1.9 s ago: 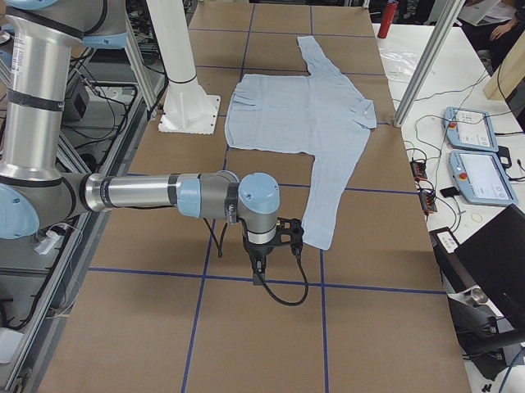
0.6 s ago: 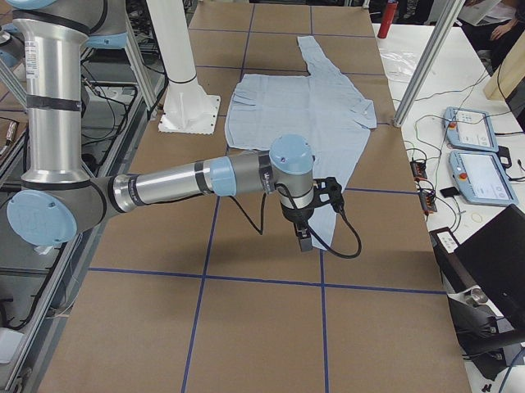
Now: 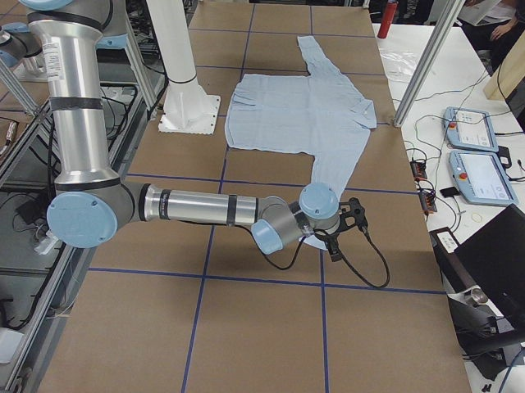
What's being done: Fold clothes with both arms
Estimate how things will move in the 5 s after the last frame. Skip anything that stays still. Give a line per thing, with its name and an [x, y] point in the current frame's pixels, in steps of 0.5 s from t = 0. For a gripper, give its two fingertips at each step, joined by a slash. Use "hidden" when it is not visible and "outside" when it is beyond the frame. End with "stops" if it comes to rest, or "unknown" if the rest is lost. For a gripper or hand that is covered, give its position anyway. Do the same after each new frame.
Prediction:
light blue shirt: [305, 121] [305, 121] [305, 121] [305, 121] [305, 121] [305, 120] [305, 119] [304, 117] [303, 114] [302, 112] [301, 111]
robot's right gripper: [325, 227]/[334, 253] [326, 225]/[332, 249] [325, 228]/[331, 250] [323, 234]/[328, 253] [325, 239]/[328, 251] [328, 235]/[328, 236] [338, 200]/[338, 200] [339, 151]/[339, 152] [333, 104]/[333, 104] [322, 79]/[322, 80] [315, 74]/[315, 74]

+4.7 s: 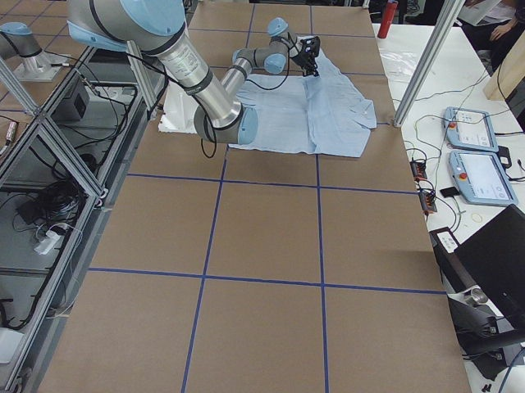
robot's left gripper: outside outside outside outside/[299, 1] [302, 8]/[298, 14] [299, 20]/[298, 24] [302, 30]/[301, 36] [301, 36]/[299, 41] stops
robot's right gripper: [317, 75]/[317, 76] [315, 70]/[314, 75] [317, 64]/[314, 79] [329, 80]/[327, 96] [330, 111]/[331, 129] [322, 145]/[327, 165] [318, 154]/[324, 176] stops

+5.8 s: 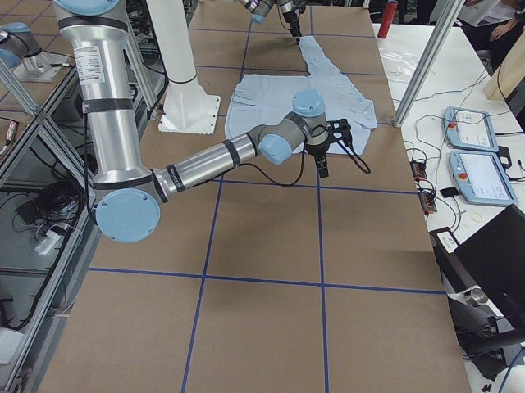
robot's left gripper: [300, 39]/[298, 43] [300, 40]/[299, 43] [300, 43]/[300, 43] [306, 43]/[306, 44] [318, 50]/[318, 50] [320, 76]/[320, 76] [309, 99]/[309, 99] [299, 114]/[299, 114] [298, 111]/[294, 115] [293, 95]/[288, 102] [282, 74]/[277, 80]
robot's right gripper: [319, 154]/[324, 176] [319, 154]/[324, 175] [319, 154]/[325, 175] [319, 153]/[324, 175] [320, 154]/[324, 175] [320, 153]/[325, 174] [320, 153]/[325, 174] [319, 154]/[324, 175] [319, 147]/[322, 169] [304, 132]/[303, 152] [272, 121]/[269, 139]

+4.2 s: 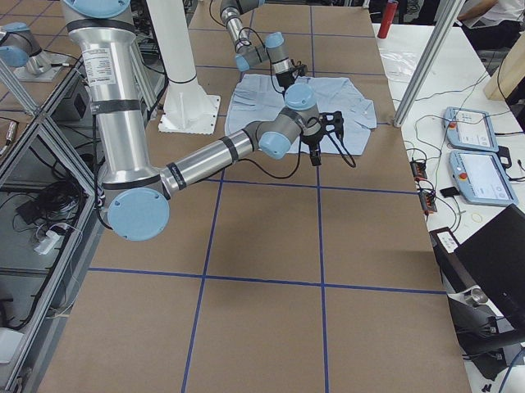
robot's left gripper: [297, 106]/[293, 112] [290, 89]/[284, 95] [277, 71]/[273, 77] [264, 70]/[261, 78] [258, 71]/[255, 79] [247, 73]/[245, 79] [244, 74]/[242, 79] [247, 73]/[246, 79] stops
robot's right gripper: [317, 142]/[318, 163] [294, 127]/[293, 146] [264, 121]/[260, 138] [258, 121]/[254, 137] [257, 121]/[254, 137] [257, 121]/[253, 137] [257, 121]/[253, 137] [257, 120]/[253, 136] [257, 121]/[253, 137] [257, 122]/[253, 139] [251, 128]/[247, 143]

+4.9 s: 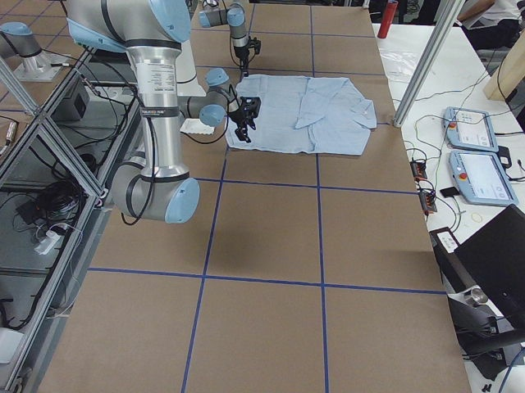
robot's left gripper: [247, 78]/[247, 78] [247, 78]/[247, 78] [247, 77]/[247, 77] [247, 77]/[247, 77] [247, 77]/[247, 77] [246, 73]/[246, 73] [238, 49]/[238, 49] [251, 42]/[251, 42] [283, 47]/[283, 47] [306, 47]/[306, 47] [324, 69]/[324, 69]
robot's right gripper: [253, 126]/[250, 142] [241, 136]/[238, 146] [236, 143]/[233, 150] [234, 144]/[232, 151] [233, 146]/[233, 146] [236, 135]/[236, 135] [220, 107]/[220, 107] [229, 97]/[229, 97] [265, 98]/[265, 98] [301, 109]/[301, 109] [322, 134]/[322, 134]

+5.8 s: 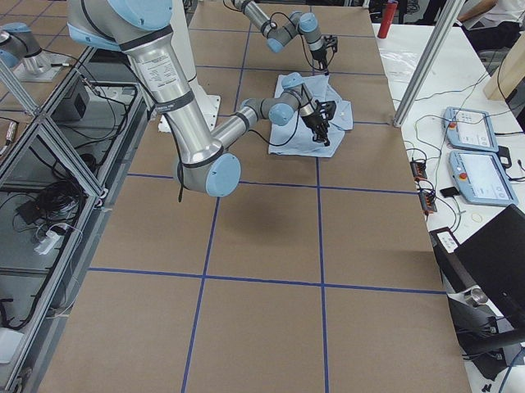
light blue shirt: [308, 117] [308, 118] [308, 118] [308, 118] [308, 118] [308, 118] [307, 114] [305, 108] [310, 98] [324, 96] [335, 95]
robot's left gripper: [327, 75]/[327, 76] [327, 69]/[325, 75] [306, 61]/[303, 69] [287, 71]/[285, 79] [285, 74]/[282, 82] [282, 78]/[280, 83] [281, 80]/[281, 80] [288, 67]/[288, 67] [318, 58]/[318, 58] [351, 63]/[351, 63] [355, 52]/[354, 58]
robot's right gripper: [328, 145]/[328, 145] [327, 138]/[326, 145] [322, 127]/[319, 142] [321, 126]/[318, 141] [321, 126]/[318, 141] [321, 126]/[318, 141] [320, 126]/[317, 141] [320, 124]/[317, 139] [314, 116]/[311, 132] [309, 110]/[306, 125] [311, 104]/[308, 119]

